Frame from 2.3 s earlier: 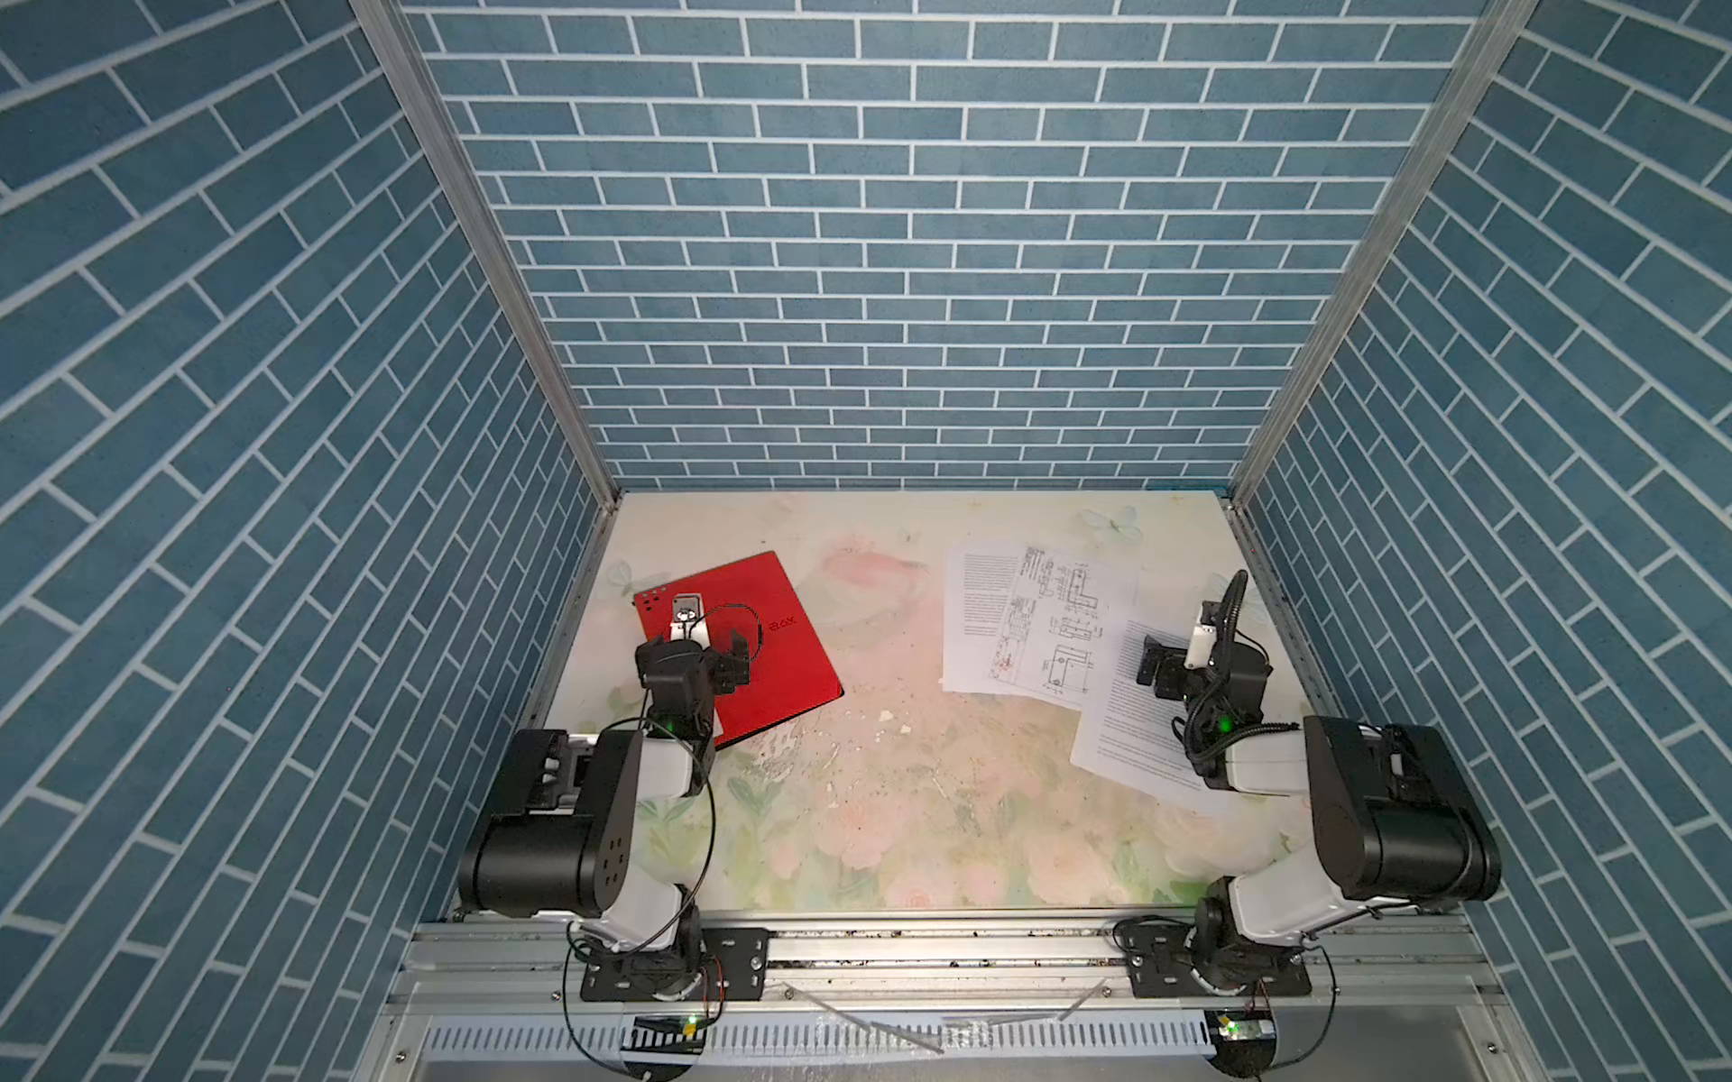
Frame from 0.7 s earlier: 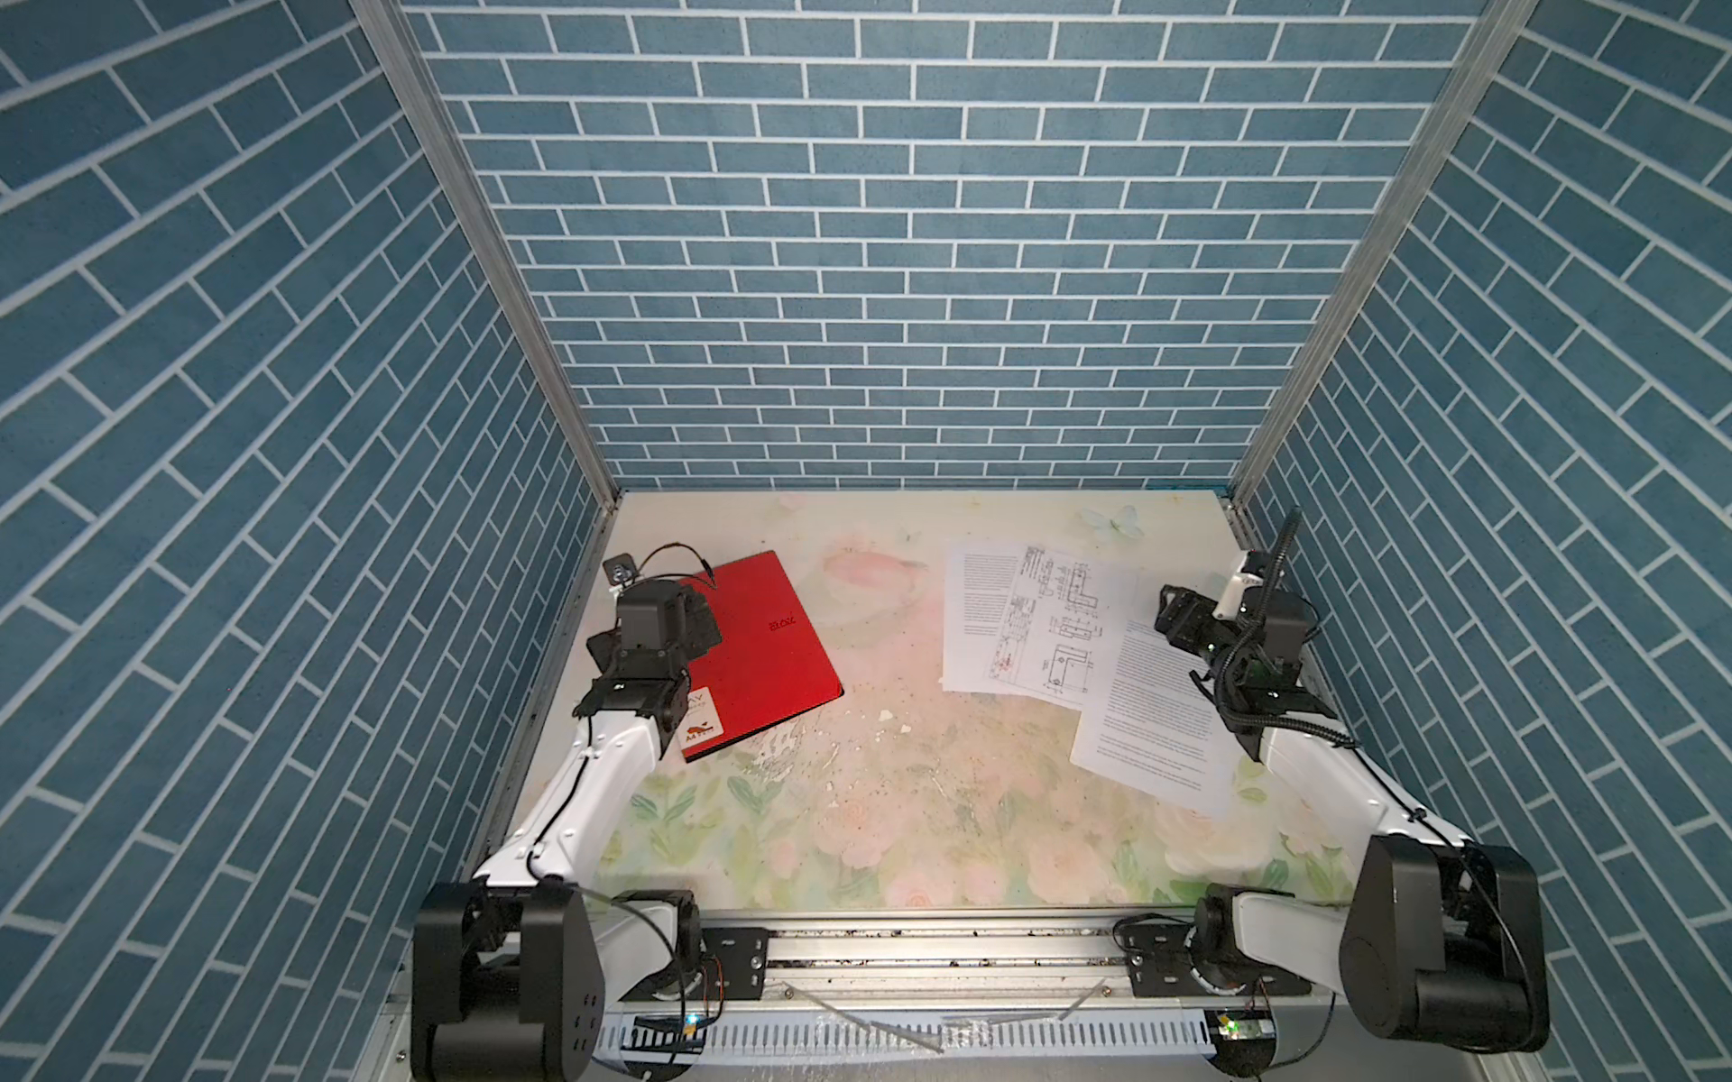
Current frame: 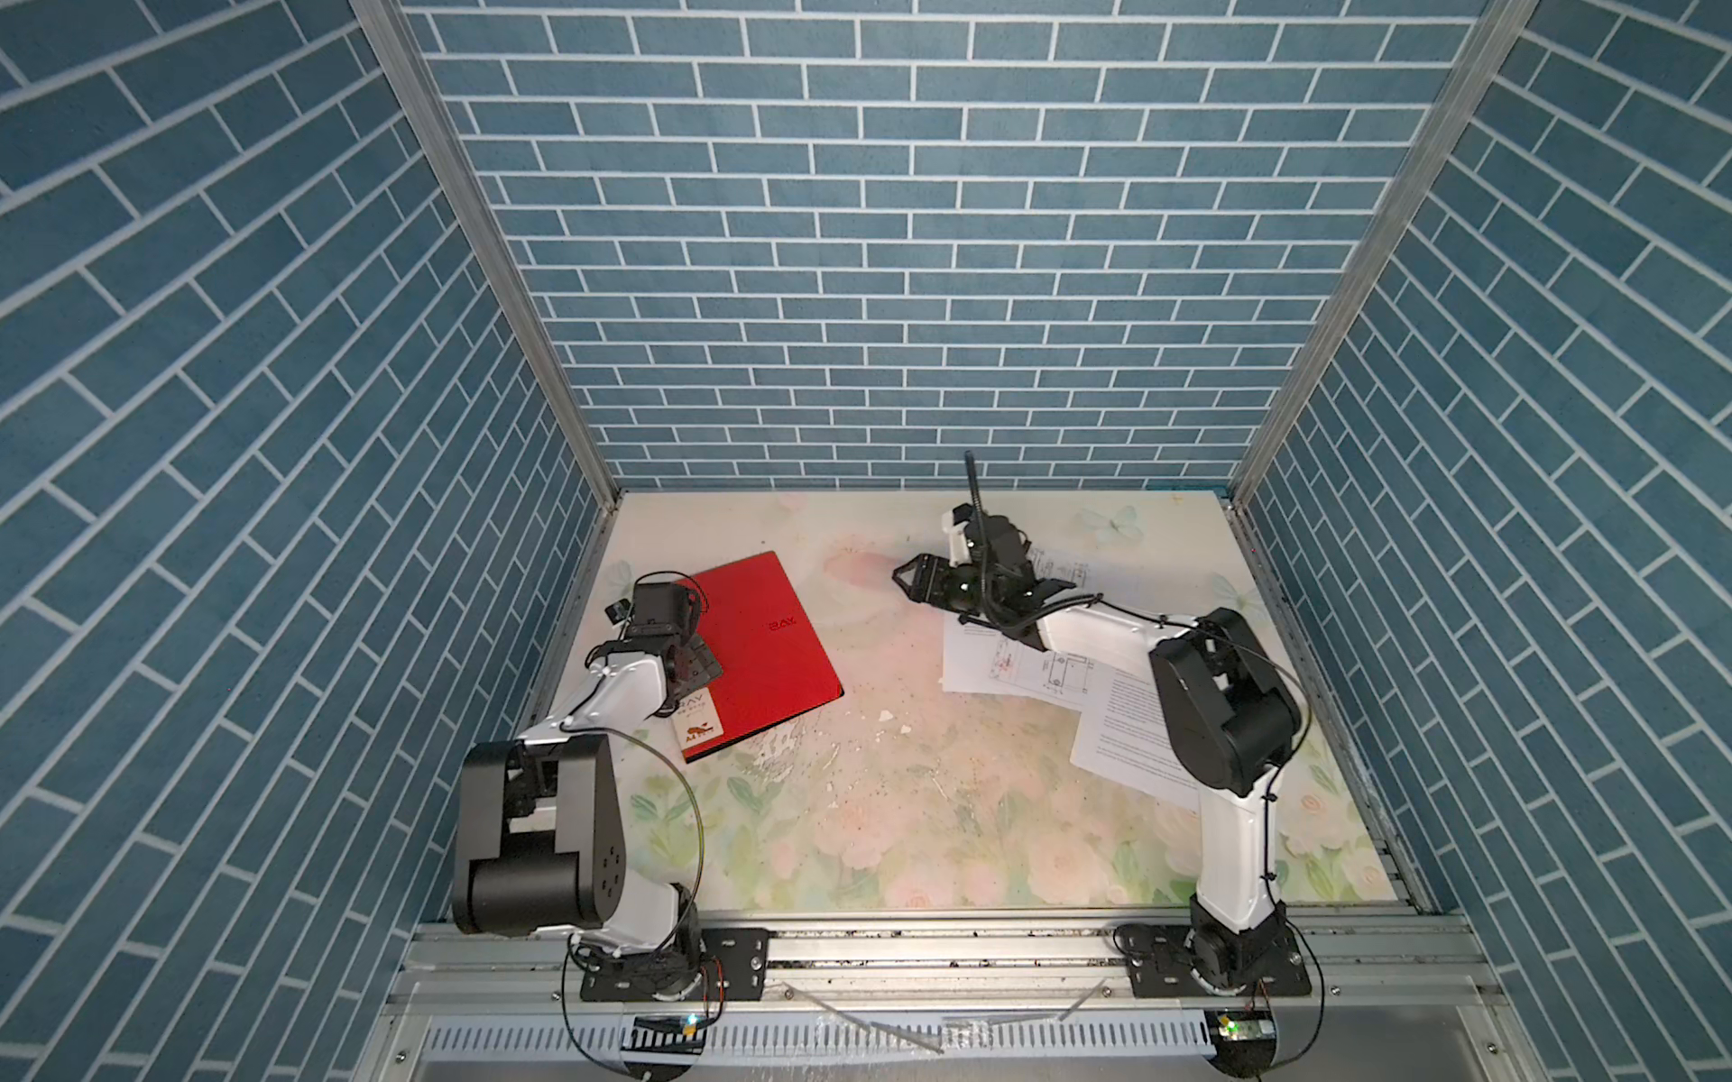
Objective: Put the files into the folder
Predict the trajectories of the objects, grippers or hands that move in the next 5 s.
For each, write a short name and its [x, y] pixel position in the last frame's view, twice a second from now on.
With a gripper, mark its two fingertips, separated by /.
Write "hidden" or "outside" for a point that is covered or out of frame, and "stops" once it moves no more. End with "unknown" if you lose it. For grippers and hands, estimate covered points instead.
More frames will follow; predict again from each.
red folder with black interior: [736, 652] [736, 652] [741, 649] [771, 644] [820, 644] [869, 649] stops
robot's left gripper: [631, 706]/[692, 669] [649, 705]/[707, 667] [670, 700]/[728, 664] [702, 685]/[758, 655] [743, 672]/[799, 648] [787, 676]/[842, 657] [772, 670]/[836, 660] [778, 738]/[843, 723] [799, 750]/[845, 721] [815, 741]/[854, 712] [817, 746]/[849, 717]
robot's right gripper: [895, 571]/[923, 580] [829, 613]/[853, 623] [819, 647]/[840, 653] [858, 682]/[869, 683] [899, 708]/[905, 708] [937, 721]/[947, 721] [943, 690]/[973, 692] [931, 675]/[963, 677] stops

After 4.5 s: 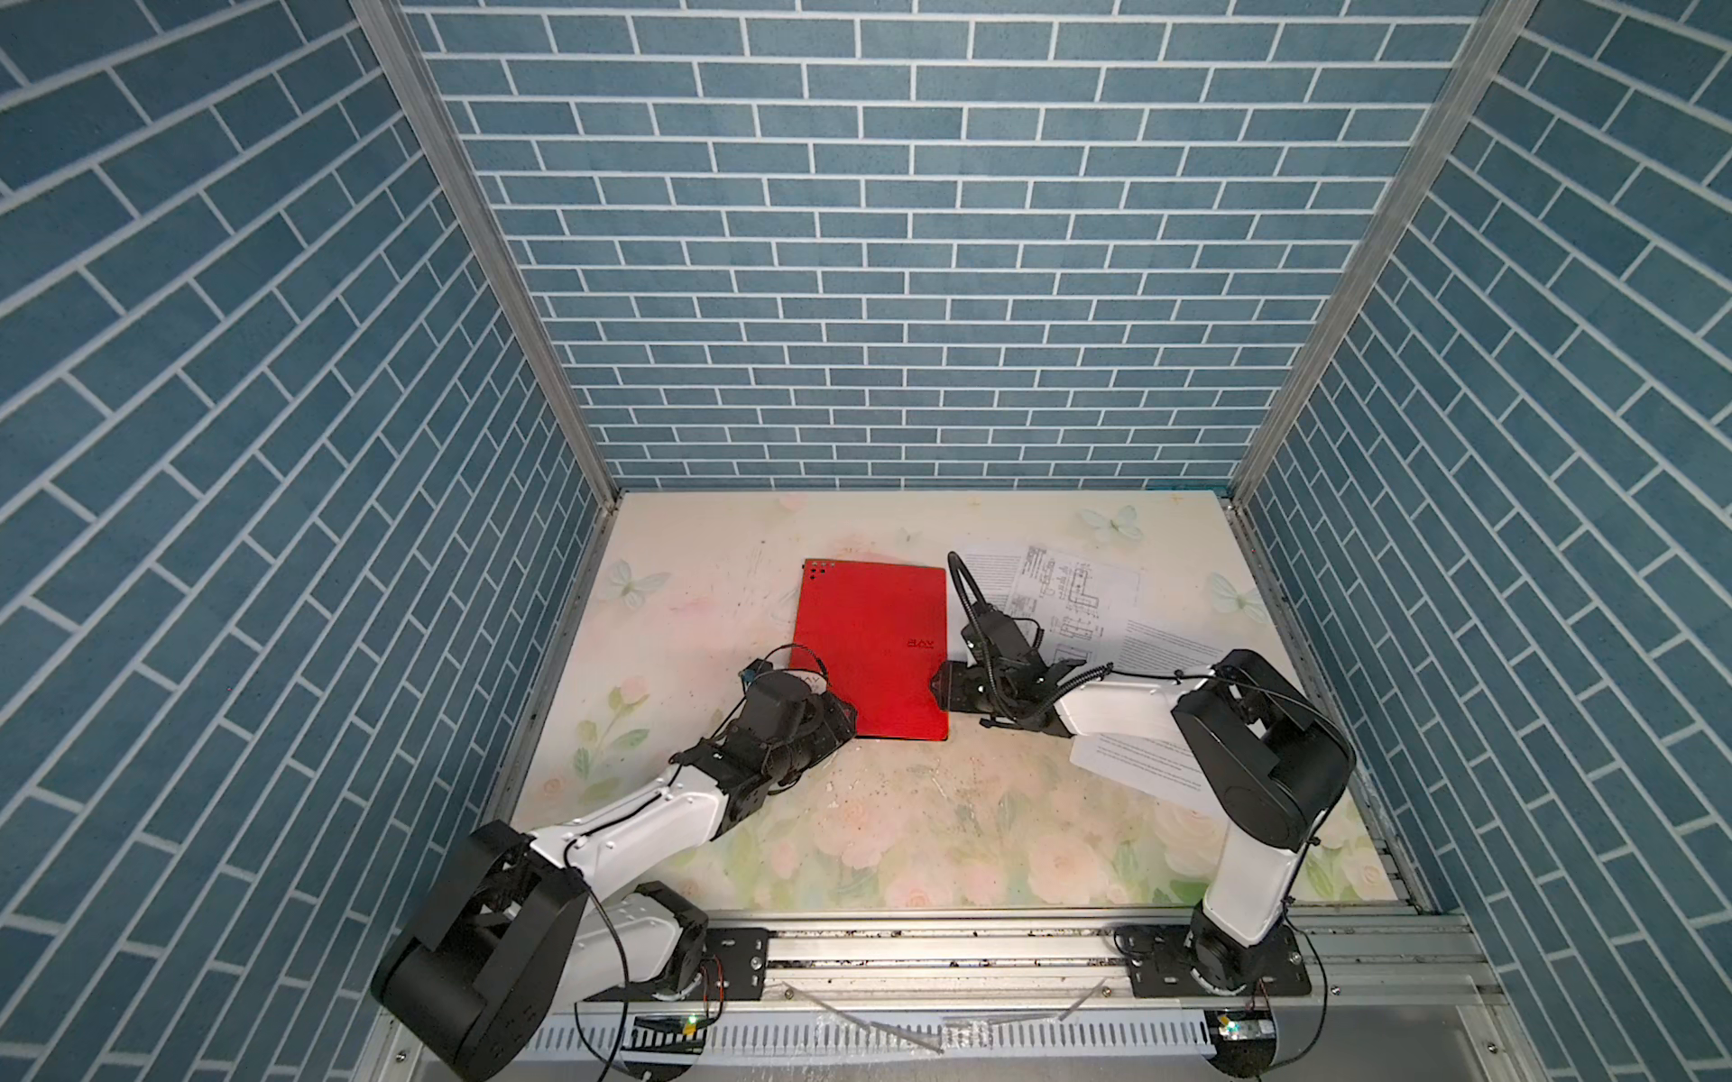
robot's left gripper: [815, 741]/[854, 712] [817, 746]/[849, 717] [821, 743]/[846, 716] [817, 746]/[840, 721] [821, 739]/[838, 716] [823, 735]/[837, 716] [838, 724]/[846, 711] [846, 713]/[847, 709] [854, 704]/[855, 701] [859, 690]/[860, 688] [862, 689]/[863, 688]

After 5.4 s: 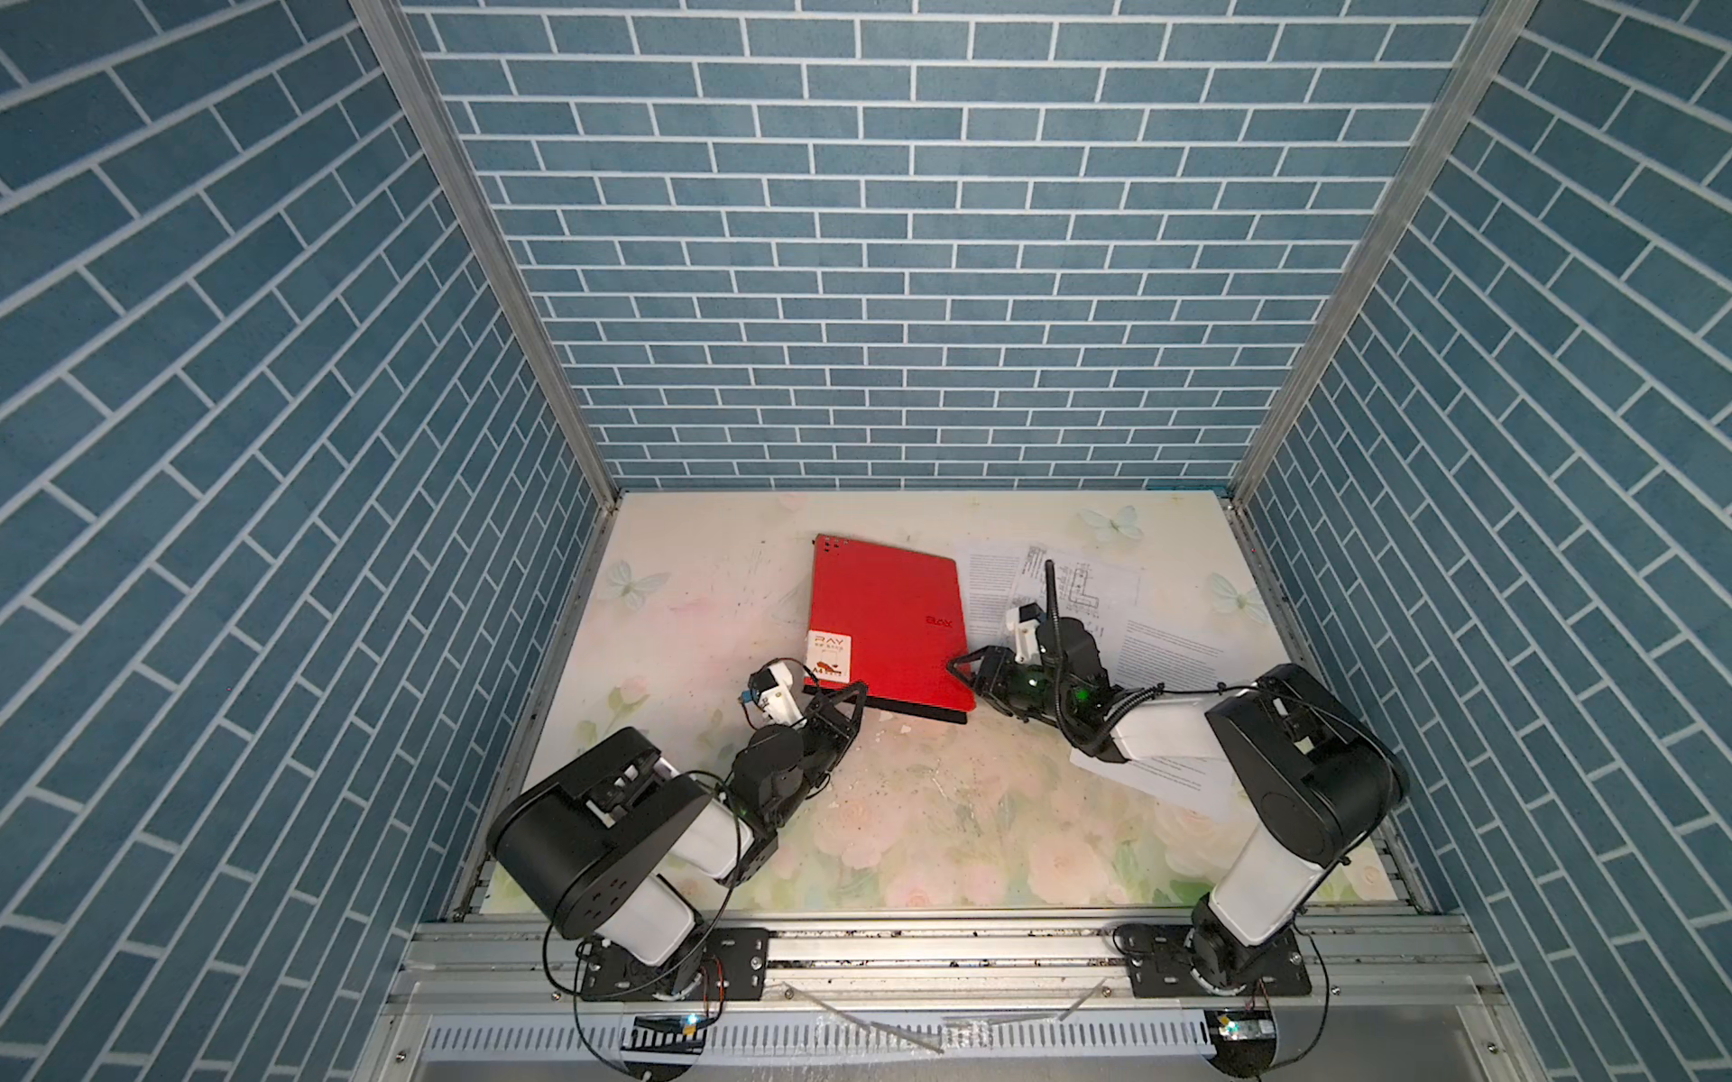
robot's left gripper: [863, 688]/[864, 687] [861, 697]/[863, 694] [859, 724]/[875, 705] [844, 691]/[887, 676] [842, 699]/[909, 731] [890, 688]/[936, 739] [907, 672]/[939, 702] [920, 678]/[929, 686] [916, 675]/[924, 679] [908, 674]/[917, 677] [861, 685]/[878, 686]
robot's right gripper: [949, 664]/[964, 676] [957, 656]/[962, 662] [957, 645]/[957, 645] [963, 646]/[963, 647] [967, 638]/[968, 638] [971, 631]/[972, 632] [970, 632]/[970, 633] [973, 631]/[977, 636] [985, 624]/[1005, 643] [966, 655]/[985, 672] [968, 678]/[986, 693]

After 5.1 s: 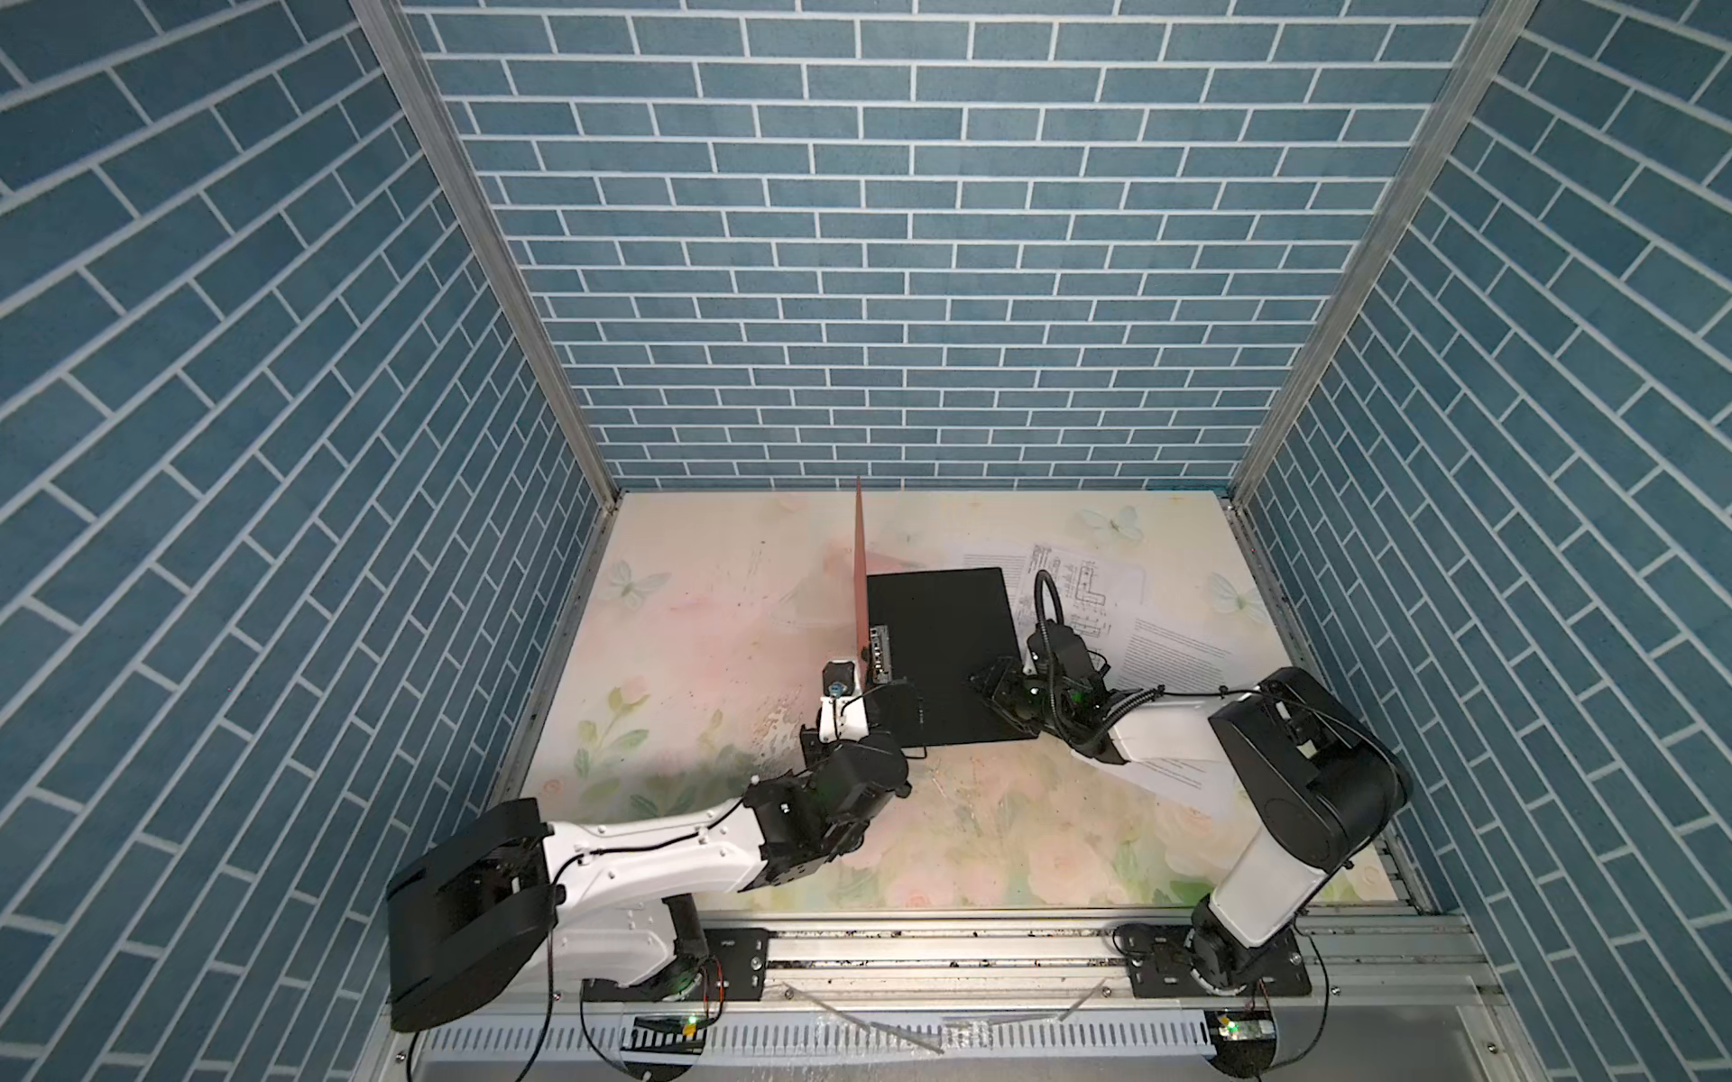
red folder with black interior: [915, 641] [871, 645] [861, 659] stops
robot's left gripper: [847, 689]/[868, 689] [730, 734]/[795, 701] [684, 764]/[744, 717] [760, 686]/[815, 664] [854, 640]/[868, 637] [864, 629]/[875, 627] stops
robot's right gripper: [969, 678]/[987, 693] [970, 680]/[989, 694] [966, 678]/[985, 691] [965, 677]/[985, 690] [965, 678]/[983, 690] [959, 681]/[976, 692] [957, 681]/[974, 691] [941, 663]/[957, 676] [886, 668]/[894, 677] [876, 666]/[883, 674] [876, 667]/[880, 673]

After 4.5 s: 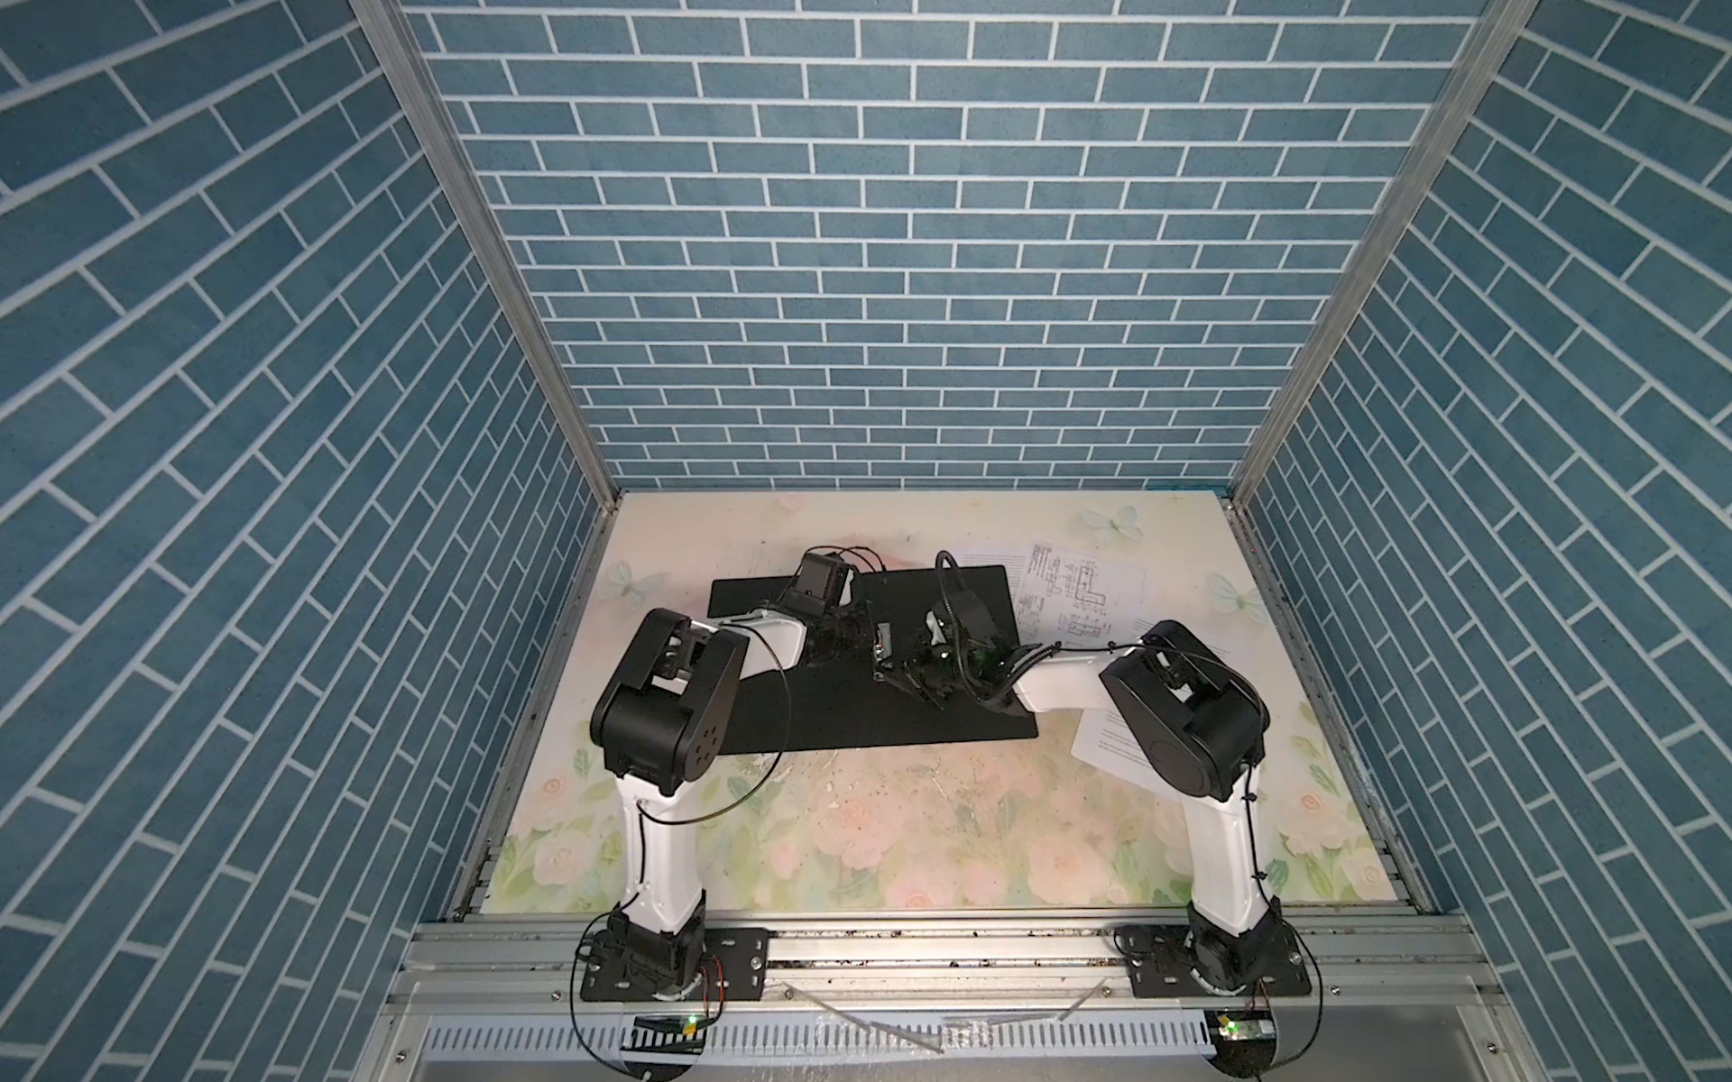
robot's left gripper: [870, 632]/[874, 631] [870, 633]/[874, 632] [870, 633]/[874, 632] [870, 633]/[874, 632] [872, 634]/[875, 633] [876, 634]/[879, 633] [878, 634]/[882, 633] [879, 634]/[883, 634] [875, 635]/[886, 632] [843, 646]/[891, 628] [848, 666]/[897, 641]
robot's right gripper: [876, 665]/[883, 674] [876, 667]/[880, 673] [875, 668]/[877, 670] [876, 670]/[877, 671] [882, 674]/[882, 675] [889, 673]/[889, 674] [889, 668]/[890, 668] [900, 657]/[905, 662] [932, 671]/[938, 677] stops

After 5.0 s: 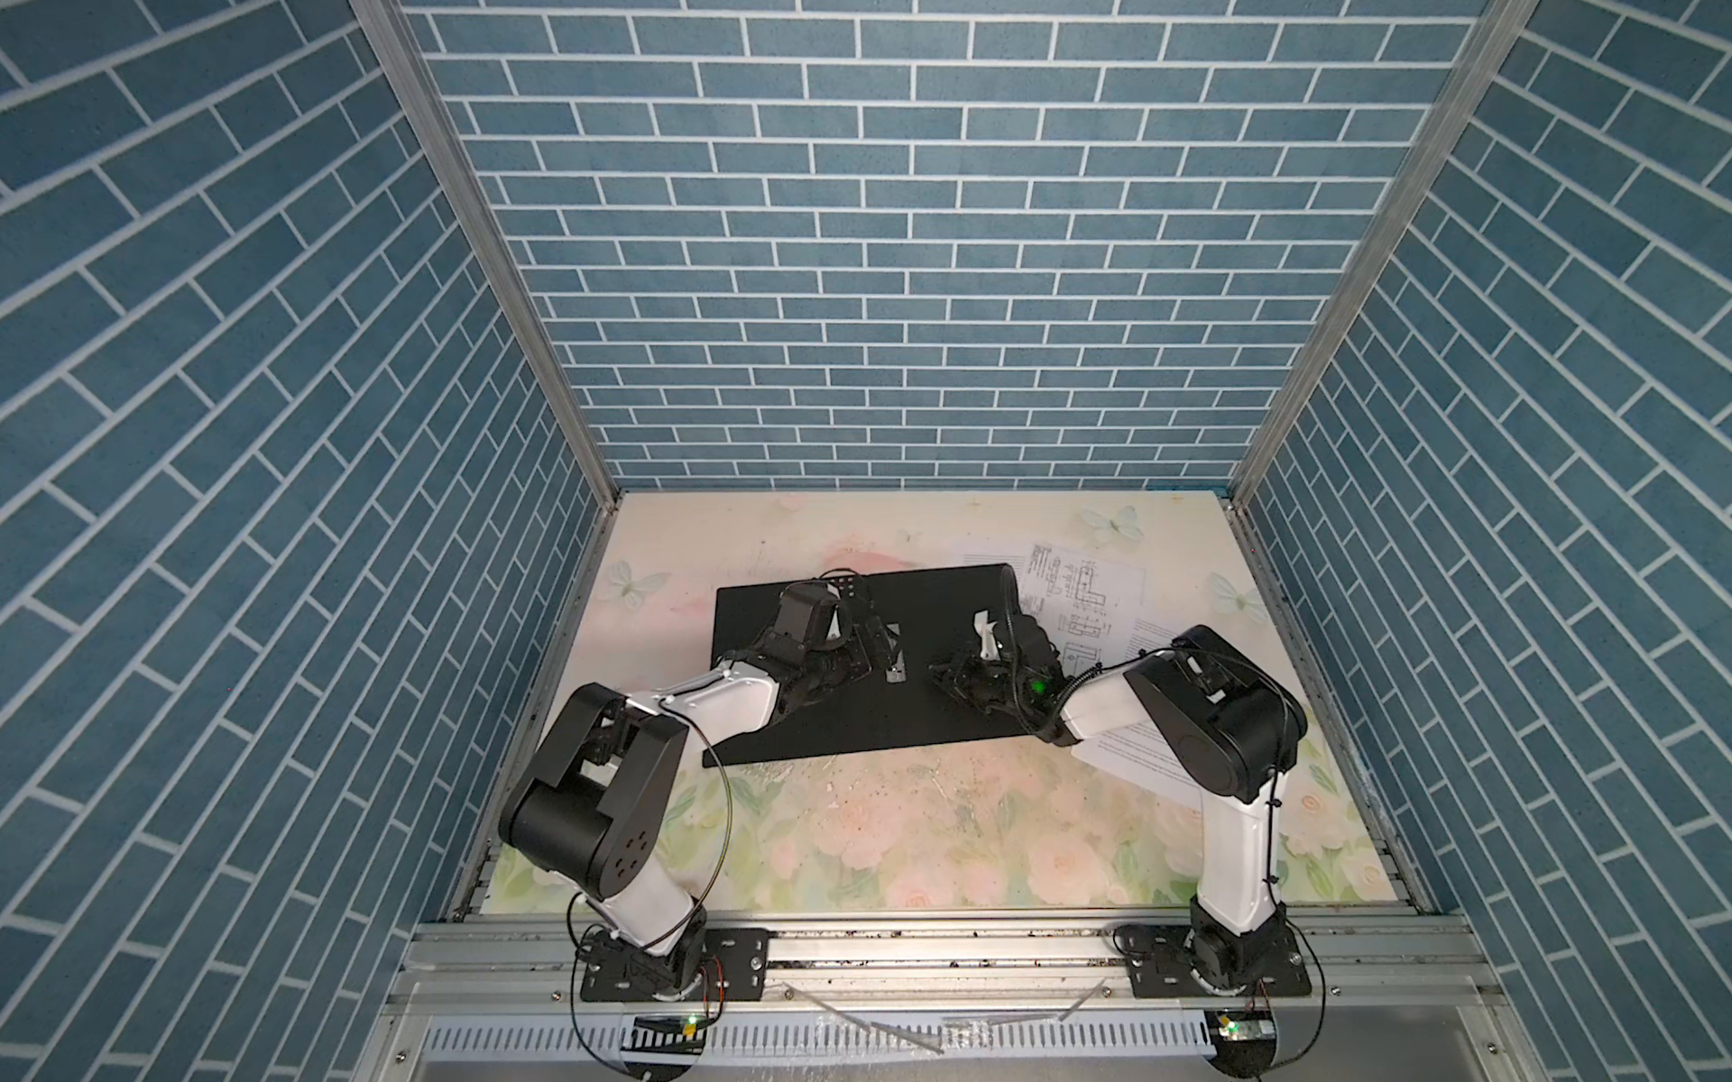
red folder with black interior: [874, 660] [874, 660] [874, 660] [874, 660] [874, 660] [874, 660] [874, 660] [872, 660] [860, 662] [834, 660] [820, 657]
robot's left gripper: [852, 666]/[901, 642] [897, 661]/[940, 636] [905, 618]/[947, 595] [895, 603]/[936, 579] [885, 603]/[924, 578] [878, 604]/[927, 588] [870, 638]/[927, 630] [865, 645]/[922, 637] stops
robot's right gripper: [924, 670]/[929, 675] [924, 670]/[928, 675] [924, 670]/[929, 675] [923, 669]/[927, 674] [925, 665]/[932, 671] [980, 646]/[1008, 663] [1016, 647]/[1051, 664] [1007, 644]/[1037, 658] [997, 645]/[1023, 659] [968, 650]/[992, 663] [973, 649]/[1002, 665]

